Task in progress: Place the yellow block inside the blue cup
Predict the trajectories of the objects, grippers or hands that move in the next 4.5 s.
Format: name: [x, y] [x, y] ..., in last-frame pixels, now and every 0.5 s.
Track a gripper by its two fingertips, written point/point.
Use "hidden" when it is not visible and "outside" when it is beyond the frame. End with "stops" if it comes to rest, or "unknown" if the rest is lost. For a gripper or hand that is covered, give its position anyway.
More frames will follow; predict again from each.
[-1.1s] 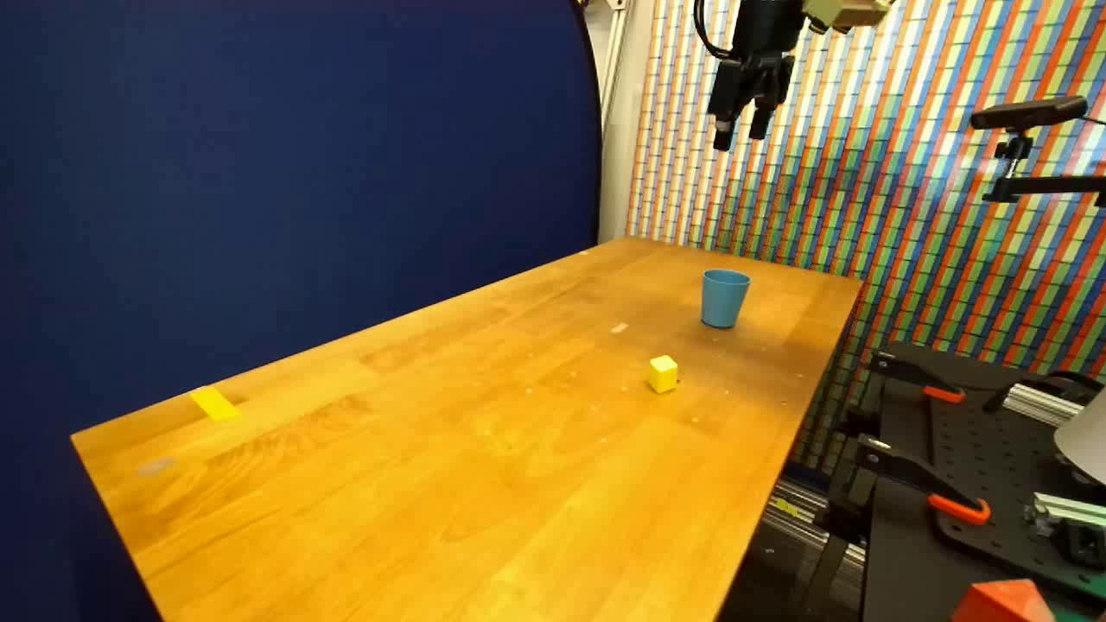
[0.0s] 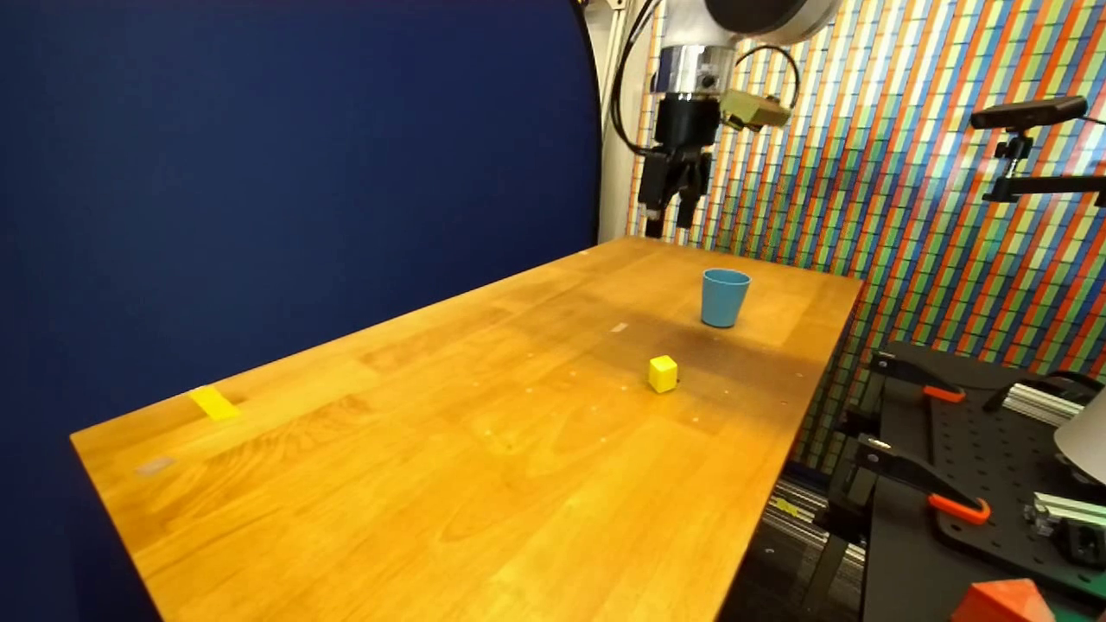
yellow block: [662, 373] [662, 373] [662, 373] [662, 373] [670, 365] [679, 280] [706, 246] [717, 264] hidden hidden
gripper: [681, 229]/[654, 239] [639, 317]/[611, 332] [656, 346]/[622, 365] [685, 368]/[650, 389] [679, 373]/[663, 381] [686, 292]/[669, 296] [716, 248]/[697, 250] [726, 260]/[707, 261] [737, 263]/[695, 264] [723, 230]/[674, 240]

